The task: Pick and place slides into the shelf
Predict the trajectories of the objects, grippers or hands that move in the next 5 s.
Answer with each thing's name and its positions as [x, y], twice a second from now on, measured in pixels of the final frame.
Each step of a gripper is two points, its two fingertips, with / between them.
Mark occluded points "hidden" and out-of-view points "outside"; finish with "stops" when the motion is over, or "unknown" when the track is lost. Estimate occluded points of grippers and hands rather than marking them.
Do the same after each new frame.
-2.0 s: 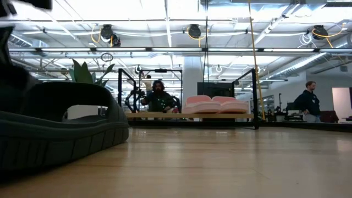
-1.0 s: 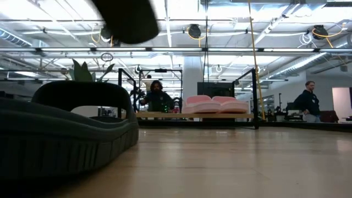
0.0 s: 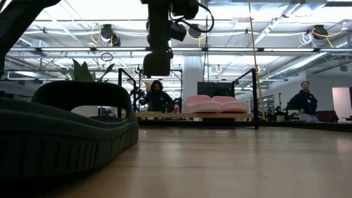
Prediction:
black slide sandal: [157, 63] [153, 82] [148, 91] [144, 96] [142, 101] stops
robot's left gripper: [159, 60]/[159, 60] [155, 81]/[155, 81] [153, 83]/[153, 83] [149, 92]/[149, 92] [147, 98]/[147, 98] [146, 98]/[146, 98] [146, 100]/[146, 100] [144, 99]/[144, 101] [146, 95]/[146, 100] [143, 92]/[143, 98] [142, 91]/[142, 98]

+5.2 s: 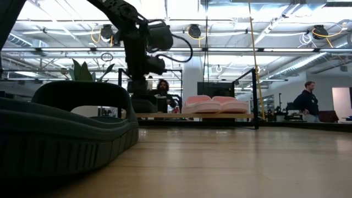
black slide sandal: [65, 130] [65, 130] [65, 130] [65, 130] [65, 130] [65, 129] [72, 111] [114, 53] [165, 6] [174, 17] [171, 49]
robot's left gripper: [142, 88]/[142, 95] [142, 61]/[144, 67] [154, 14]/[156, 14] [123, 8]/outside [92, 73]/[83, 77] [95, 86]/[90, 95] [94, 96]/[93, 107] [106, 59]/[106, 60] outside [176, 18]/[176, 18] [175, 52]/[175, 52]

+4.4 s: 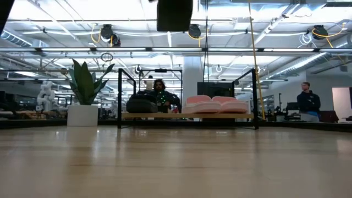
black slide sandal: [175, 11] [172, 43] [169, 74] [168, 85] [168, 90] [167, 95] [168, 101] [169, 102] stops
robot's left gripper: [172, 7]/[172, 7] [178, 46]/[178, 46] [170, 72]/[170, 72] [172, 80]/[172, 80] [169, 89]/[169, 89] [170, 90]/[170, 90] [170, 95]/[170, 95] [171, 96]/[171, 96] [171, 96]/[171, 97] [171, 95]/[171, 98] [171, 93]/[171, 99]

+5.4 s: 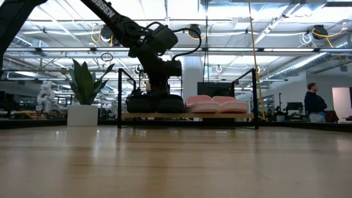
robot's left gripper: [170, 92]/[171, 99] [170, 92]/[171, 98] [173, 89]/[174, 96] [170, 92]/[170, 98] [168, 92]/[168, 99] [168, 91]/[168, 100] [170, 88]/[170, 99] [173, 76]/[174, 88] [157, 27]/[162, 30] outside outside

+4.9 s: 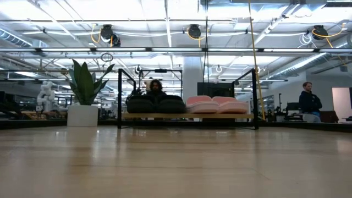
robot's left gripper: outside outside [67, 21]/[66, 3] [76, 33]/[72, 12] [81, 53]/[81, 37] [86, 58]/[89, 45] [91, 64]/[95, 50] [99, 67]/[103, 54] [97, 66]/[100, 52] [93, 63]/[94, 48] [88, 62]/[86, 46]
robot's right gripper: outside outside outside outside outside outside/[289, 1] [288, 20]/[288, 25] [290, 26]/[290, 30] [292, 17]/[291, 24] outside [246, 2]/[242, 11]

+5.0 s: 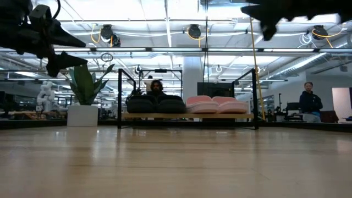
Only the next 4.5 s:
robot's left gripper: [88, 62]/[86, 46] [78, 57]/[79, 43] [86, 63]/[87, 49] [91, 72]/[92, 60] [89, 76]/[94, 68] [88, 75]/[93, 67] [89, 74]/[93, 65] stops
robot's right gripper: [246, 2]/[242, 11] [260, 2]/[254, 11] [279, 9]/[272, 17] [277, 31]/[270, 38] [271, 48]/[266, 53] [270, 50]/[266, 55] stops

